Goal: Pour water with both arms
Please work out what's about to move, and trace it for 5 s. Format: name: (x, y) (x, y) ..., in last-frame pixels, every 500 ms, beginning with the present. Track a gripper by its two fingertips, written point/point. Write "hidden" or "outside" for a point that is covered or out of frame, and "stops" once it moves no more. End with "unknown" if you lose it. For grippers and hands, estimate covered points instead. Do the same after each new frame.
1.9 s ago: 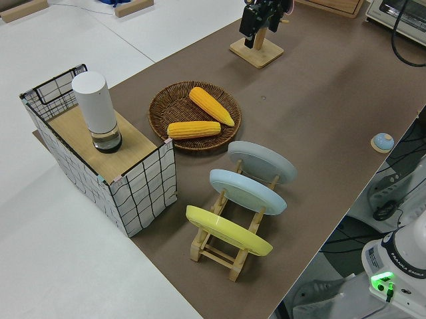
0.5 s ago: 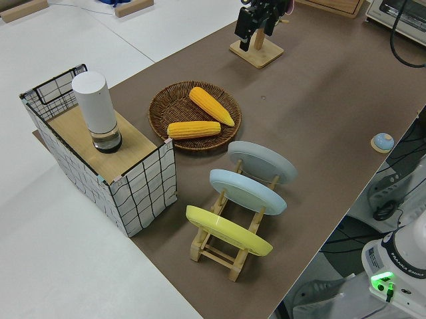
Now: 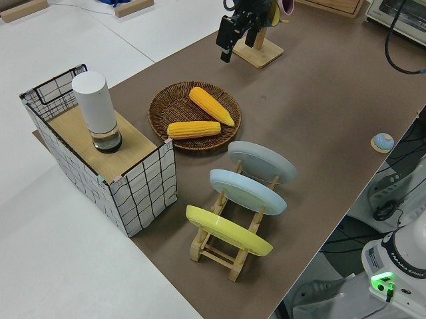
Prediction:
robot's left gripper: (249, 46)/(227, 60) (216, 66)/(189, 80) (182, 77)/(151, 93) (155, 88)/(121, 107) (134, 93)/(97, 114) (118, 93)/(81, 115) (113, 97)/(77, 119) (113, 103)/(78, 126) (113, 106)/(78, 128) (106, 109)/(83, 123) (106, 108)/(83, 123)
robot's right gripper: outside outside outside outside outside outside outside/(290, 1) outside outside stops

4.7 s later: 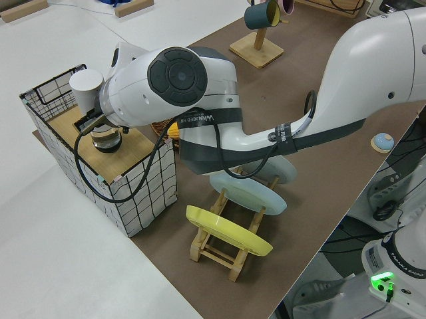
white and clear water bottle: (95, 111) (95, 111) (95, 111) (94, 111) (95, 106) (98, 95) (104, 82) (116, 68) (133, 55) (163, 46) (194, 37)
robot's left gripper: (106, 108)/(83, 123) (106, 108)/(83, 123) (106, 108)/(83, 123) (105, 108)/(82, 123) (104, 106)/(80, 121) (104, 95)/(81, 111) (114, 81)/(91, 97) (127, 67)/(105, 84) (141, 56)/(121, 73) (166, 31)/(148, 48) (194, 22)/(180, 38)

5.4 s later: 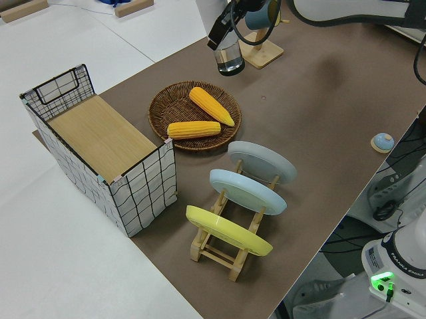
white and clear water bottle: (219, 30) (240, 43) (262, 56) (282, 68) (284, 69) (285, 70) (286, 71) stops
pink mug: hidden hidden hidden hidden (330, 50) (319, 69) (307, 90) (295, 110) stops
robot's left gripper: (225, 32)/(212, 46) (257, 48)/(246, 60) (278, 64)/(267, 75) (285, 70)/(274, 82) (287, 71)/(277, 83) (289, 72)/(279, 84) (289, 73)/(279, 85) stops
robot's right gripper: outside outside outside (369, 13)/(368, 13) (350, 39)/(349, 39) (330, 76)/(330, 76) (316, 96)/(315, 96) (307, 104)/(306, 104) (306, 103)/(305, 103) (306, 104)/(305, 104) (310, 96)/(297, 96)

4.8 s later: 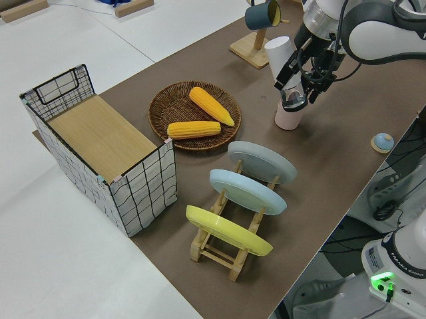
white and clear water bottle: (286, 74) (287, 75) (290, 76) (298, 79) (313, 89) (322, 102) (327, 112) (327, 112) (328, 110) (328, 104) (328, 104)
robot's left gripper: (289, 76)/(278, 88) (289, 77)/(278, 89) (291, 78)/(280, 90) (302, 79)/(291, 90) (318, 90)/(308, 100) (328, 103)/(317, 112) (331, 118)/(320, 126) (329, 119)/(318, 127) (333, 112)/(321, 121) (333, 107)/(321, 116) (333, 106)/(321, 115)
robot's right gripper: (308, 102)/(300, 103) (316, 85)/(298, 86) (326, 52)/(312, 59) (346, 2)/(339, 13) outside outside outside stops

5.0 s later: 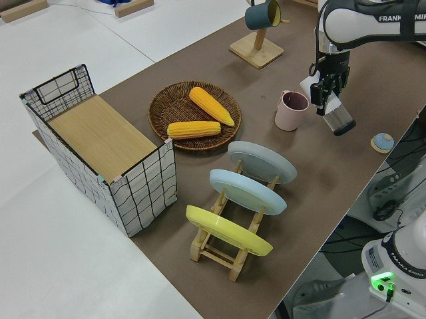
white and clear water bottle: (328, 104) (327, 104) (326, 104) (325, 104) (322, 103) (320, 102) (313, 103) (296, 93) (258, 58) (220, 34) (181, 49)
robot's left gripper: (333, 106)/(321, 115) (332, 108)/(320, 117) (330, 110)/(319, 119) (331, 108)/(319, 116) (330, 106)/(319, 114) (324, 105)/(312, 113) (324, 112)/(313, 120) (304, 100)/(294, 111) (273, 53)/(263, 65) (226, 33)/(212, 46) (179, 46)/(162, 59)

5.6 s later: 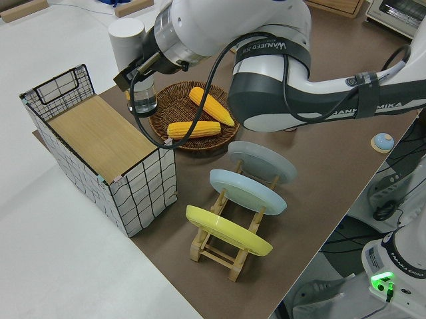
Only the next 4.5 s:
white and clear water bottle: (133, 67) (105, 99) (97, 109) (93, 115) stops
robot's left gripper: (142, 68)/(121, 83) (113, 99)/(90, 116) (108, 106)/(84, 123) (101, 112)/(78, 127) (104, 112)/(81, 128) (105, 113)/(82, 129) (105, 113)/(82, 129) (113, 110)/(78, 133) (126, 115)/(90, 136) (147, 117)/(109, 138)

